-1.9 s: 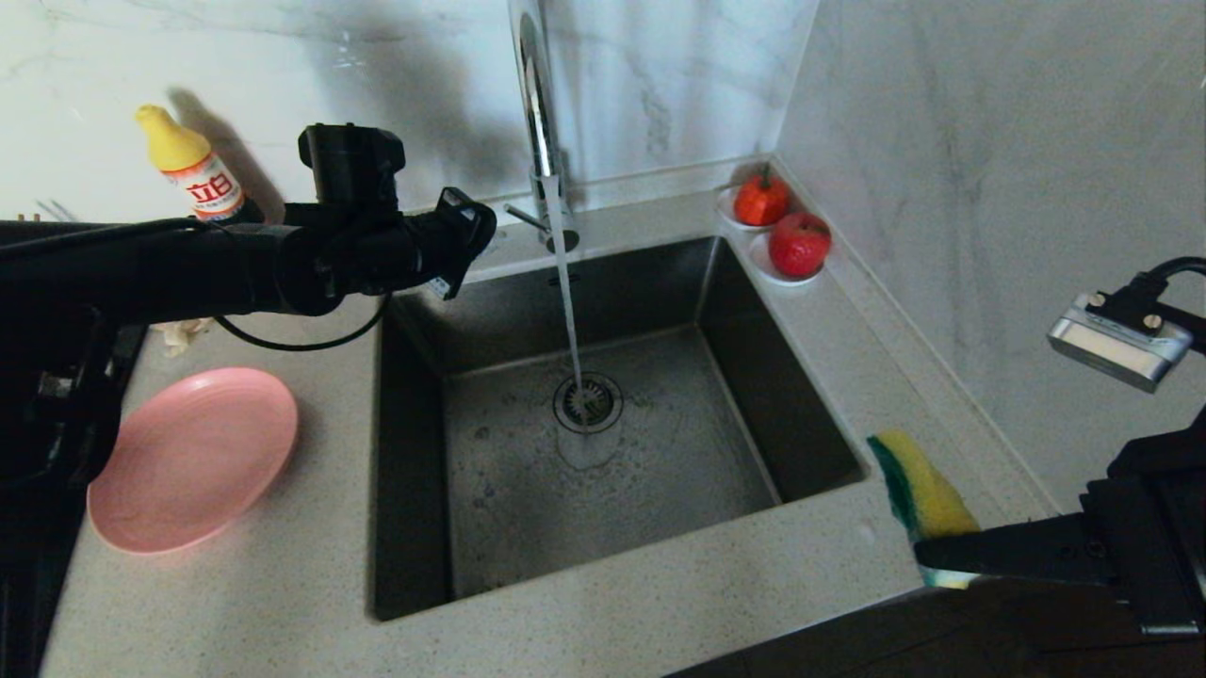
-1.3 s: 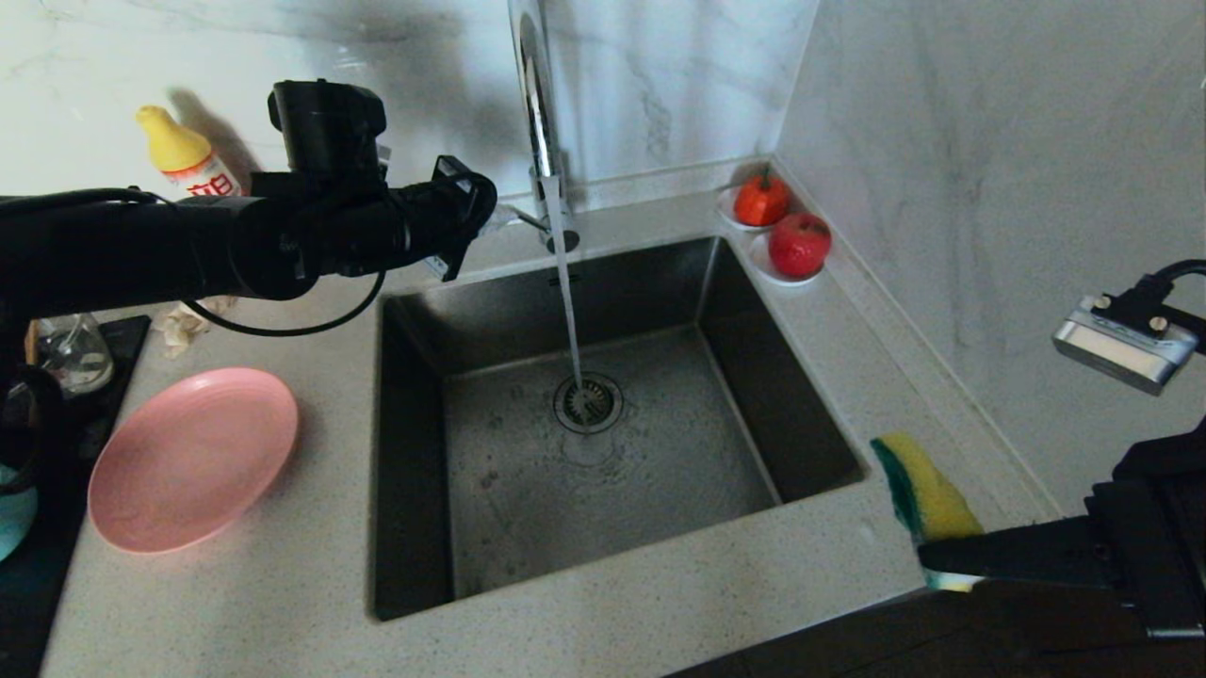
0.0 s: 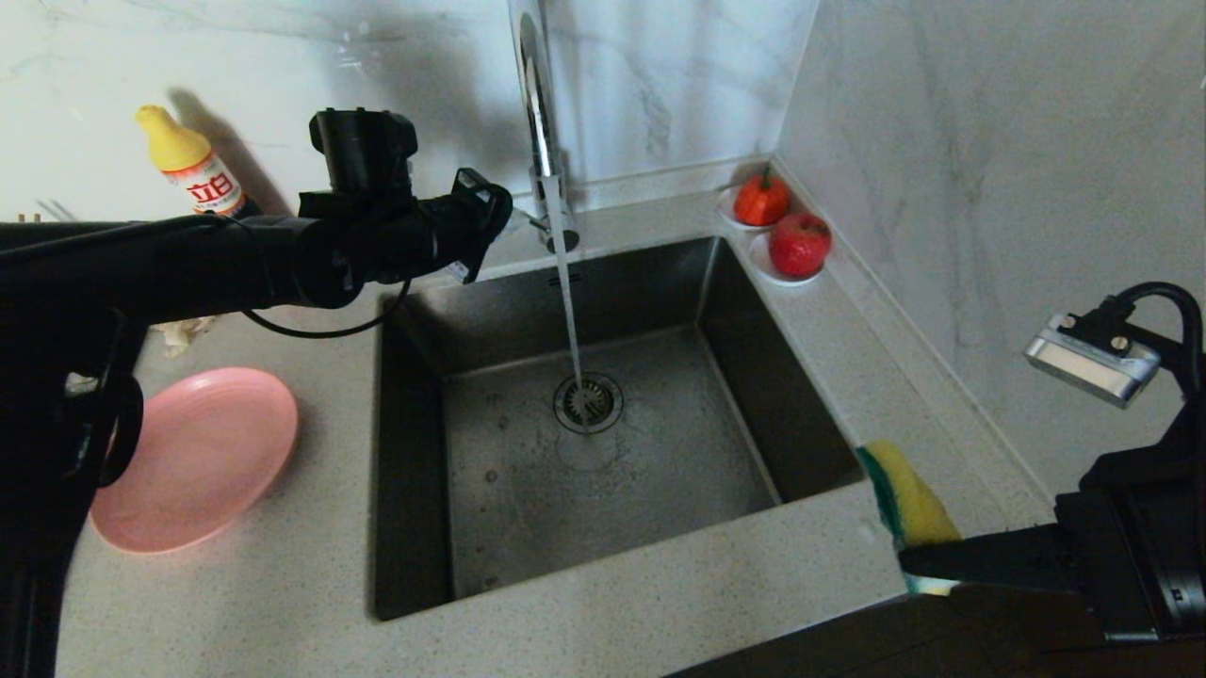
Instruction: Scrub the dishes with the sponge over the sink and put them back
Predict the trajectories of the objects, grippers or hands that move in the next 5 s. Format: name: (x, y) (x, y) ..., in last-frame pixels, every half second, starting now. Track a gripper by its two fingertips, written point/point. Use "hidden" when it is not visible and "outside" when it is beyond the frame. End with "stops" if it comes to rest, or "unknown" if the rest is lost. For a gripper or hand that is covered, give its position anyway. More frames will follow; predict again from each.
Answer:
yellow and green sponge: (910, 516) (899, 517) (900, 520) (917, 529) (938, 550) (957, 582) (973, 600) (989, 608) (1007, 623) (993, 628) (975, 631)
robot's left gripper: (520, 217)/(520, 216) (508, 209)/(509, 208) (504, 196)/(505, 195) (448, 198)/(449, 197) (138, 319)/(140, 318) outside outside outside outside stops
robot's right gripper: (878, 528)/(879, 528) (862, 525)/(863, 525) (864, 528)/(865, 528) (882, 553)/(883, 553) (911, 563)/(913, 562) (929, 608)/(931, 607) (948, 629)/(949, 628) (964, 637)/(966, 636) (988, 646)/(990, 644) (964, 652)/(966, 650) (948, 664)/(949, 663)

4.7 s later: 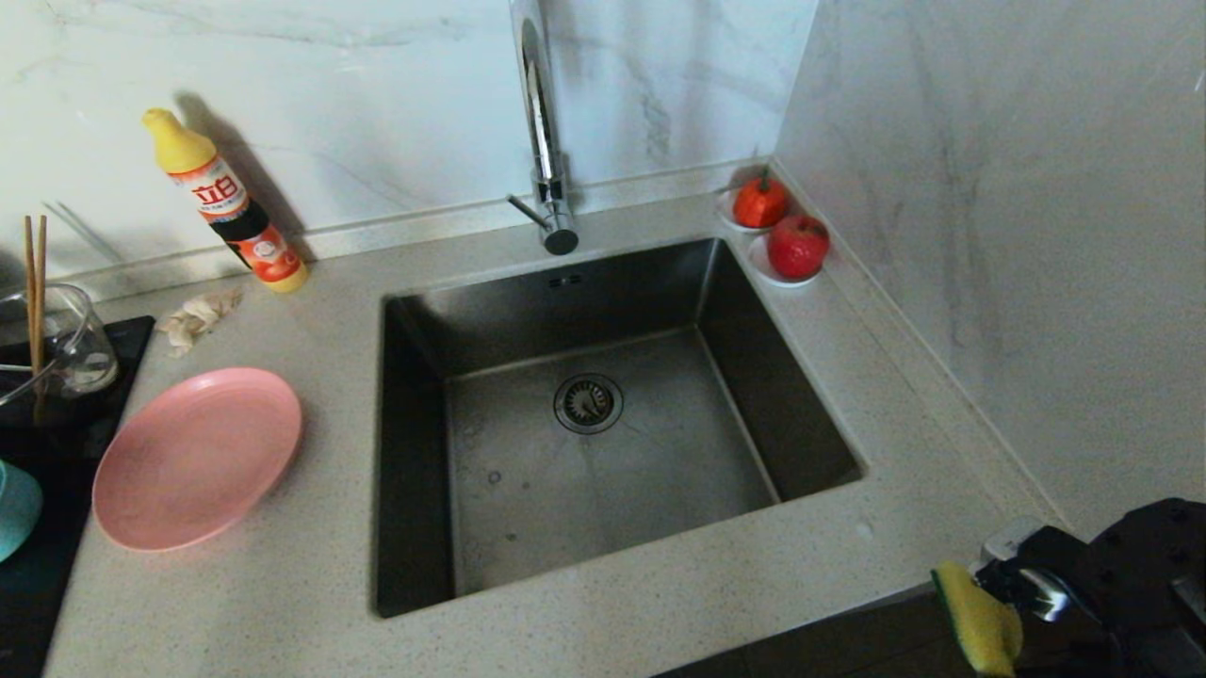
yellow and green sponge: (982, 627) (971, 632) (960, 615) (947, 584) (933, 549) (916, 524) (898, 502) (890, 492) (894, 487) (889, 485) (884, 482)
robot's right gripper: (958, 659)/(960, 658) (947, 666)/(949, 664) (932, 647)/(934, 646) (927, 611)/(929, 610) (921, 565)/(922, 564) (909, 539)/(910, 538) (889, 509)/(891, 508) (888, 501)/(889, 499) (892, 493)/(894, 492) (877, 503)/(912, 479) (865, 503)/(933, 457)

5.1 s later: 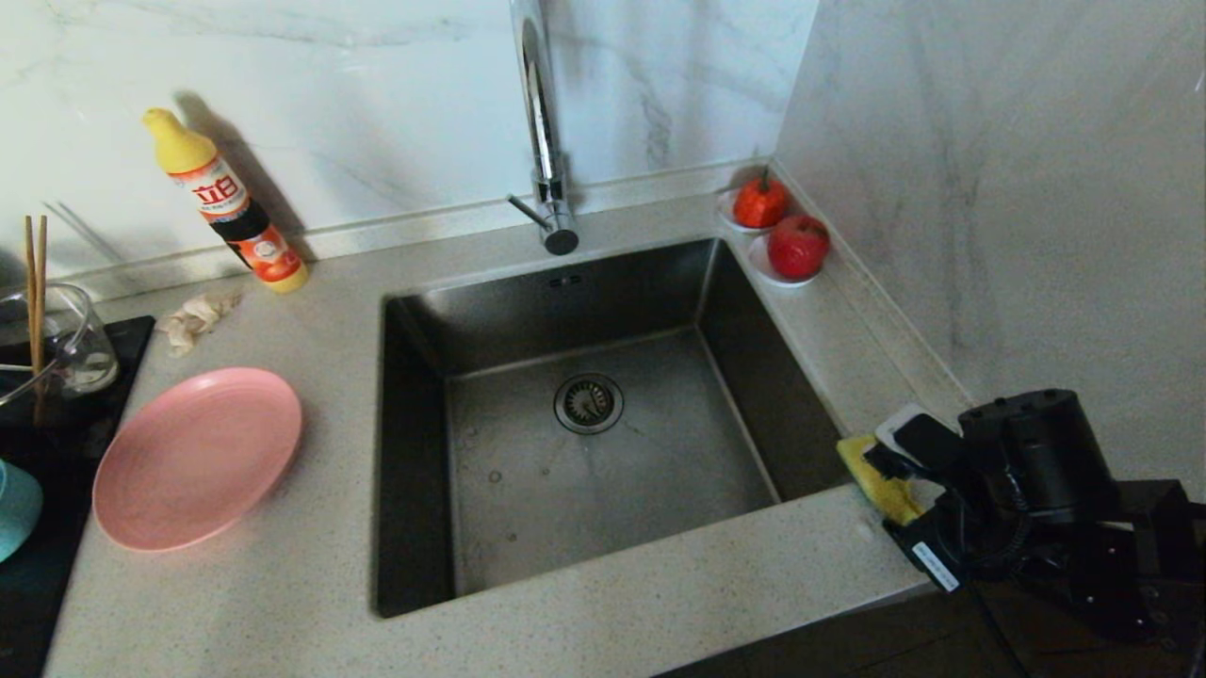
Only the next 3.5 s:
robot's right gripper: (866, 503)/(937, 455) (866, 498)/(954, 444) (868, 477)/(923, 450) (965, 462)/(967, 461) (1082, 437)/(1085, 436) (1178, 484)/(1180, 482) outside outside

